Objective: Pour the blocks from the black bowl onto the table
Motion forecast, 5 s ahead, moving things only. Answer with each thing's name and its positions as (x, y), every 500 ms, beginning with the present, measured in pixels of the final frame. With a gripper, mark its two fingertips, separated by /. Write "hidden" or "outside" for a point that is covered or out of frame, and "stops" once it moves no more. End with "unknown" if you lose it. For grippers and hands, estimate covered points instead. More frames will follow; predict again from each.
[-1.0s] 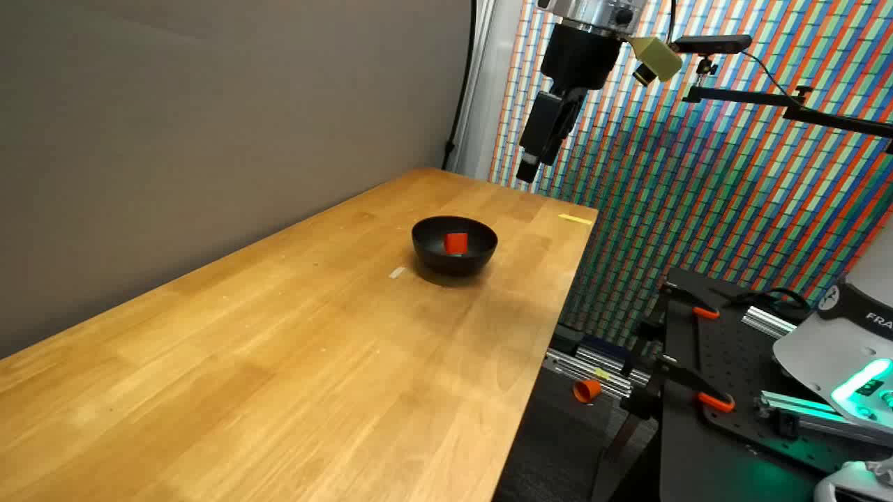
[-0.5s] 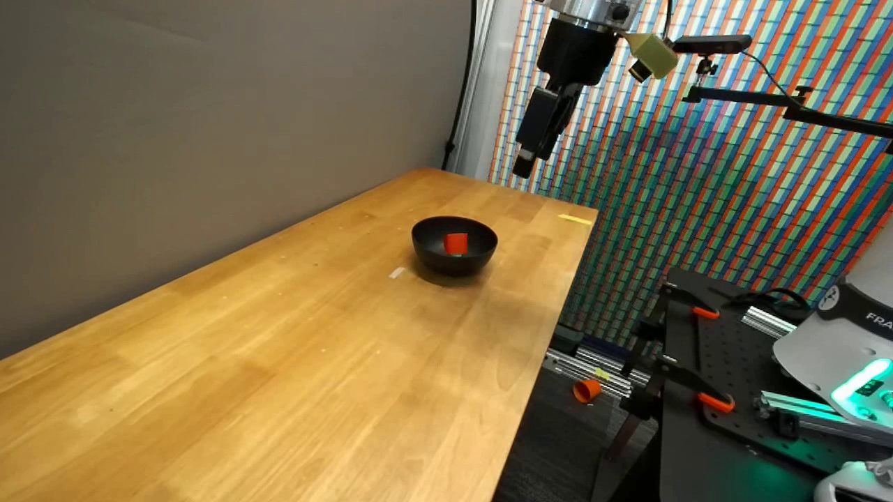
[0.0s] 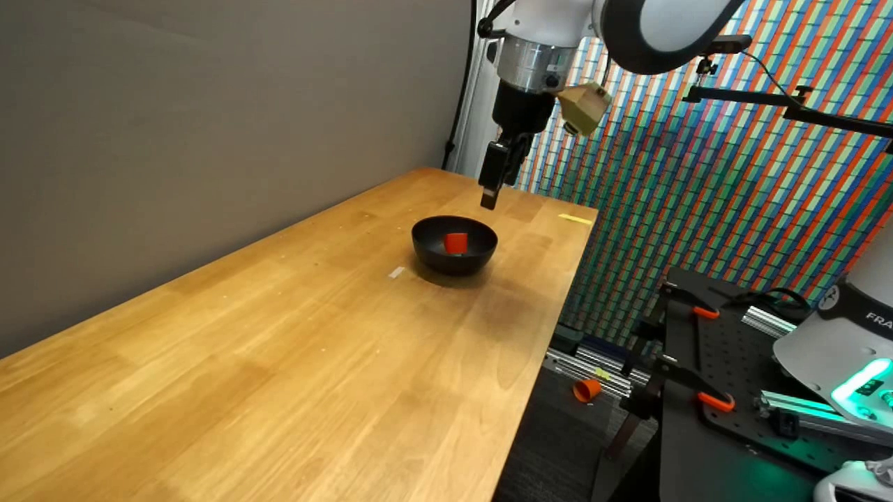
black bowl: (453, 245) (453, 245) (453, 245) (458, 246) (463, 246) (481, 229) (498, 192) (499, 190) (477, 236) (413, 248) (379, 265)
red block: (456, 244) (456, 244) (456, 244) (460, 245) (466, 243) (483, 224) hidden hidden hidden hidden hidden
green block: (456, 259) (456, 259) hidden hidden hidden hidden hidden hidden (484, 243) hidden hidden
gripper: (507, 183)/(488, 206) (469, 225)/(448, 245) (450, 258)/(426, 276) (451, 274)/(437, 285) (445, 269)/(441, 272) (463, 249)/(460, 252) (486, 218)/(484, 222) (499, 220)/(498, 225) (470, 269)/(469, 274) (407, 269)/(406, 273) (366, 269)/(365, 270)

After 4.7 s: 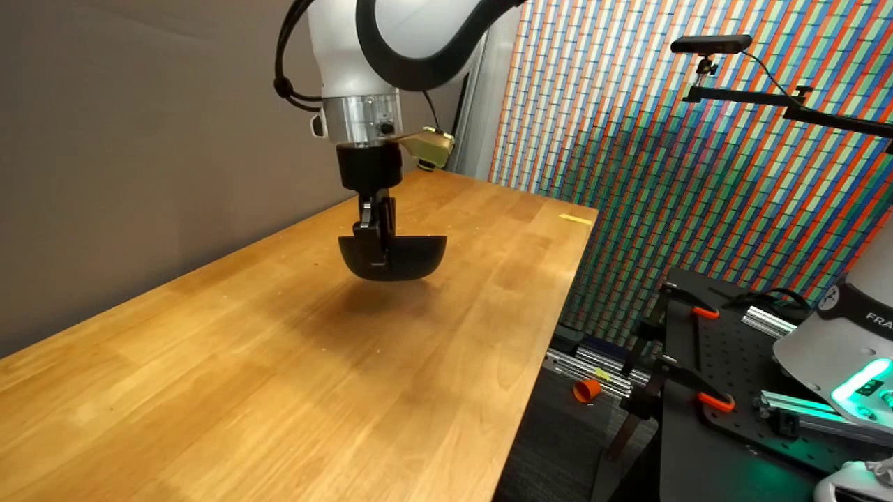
black bowl: (392, 257) (367, 273) (343, 286) (330, 263) (318, 195) (322, 214) (361, 239) (419, 228) (440, 227) (427, 231) (421, 231)
red block: hidden hidden hidden hidden (365, 320) (385, 315) stops
gripper: (385, 271)/(384, 274) (360, 260)/(359, 260) (340, 294)/(339, 293) (338, 245)/(339, 240) (347, 130)/(348, 119) (303, 169)/(303, 159) (385, 216)/(385, 211) (447, 207)/(448, 205) (463, 244)/(465, 245) (431, 247)/(432, 249) (415, 240)/(409, 255)

